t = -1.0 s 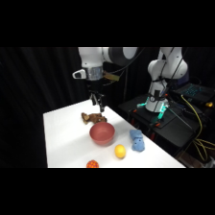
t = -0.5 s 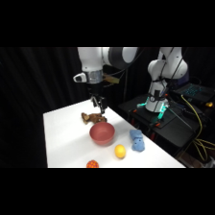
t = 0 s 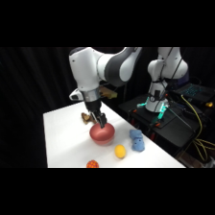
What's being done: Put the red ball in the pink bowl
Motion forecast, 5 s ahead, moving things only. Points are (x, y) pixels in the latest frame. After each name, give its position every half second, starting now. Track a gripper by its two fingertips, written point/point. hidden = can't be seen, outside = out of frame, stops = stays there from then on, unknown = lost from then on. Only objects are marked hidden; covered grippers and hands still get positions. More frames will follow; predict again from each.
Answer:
red spotted ball: (93, 166) (93, 166) (93, 166) (93, 166) (92, 165) (90, 161) (93, 148) (96, 136) (100, 126) (105, 121) (110, 118)
robot gripper: (102, 127)/(95, 121) (102, 145)/(94, 137) (102, 163)/(92, 153) (99, 172)/(91, 161) (95, 170)/(90, 162) (92, 165)/(88, 158) (95, 152)/(91, 146) (98, 138)/(94, 133) (102, 127)/(98, 123) (108, 123)/(103, 119) (112, 119)/(107, 116)

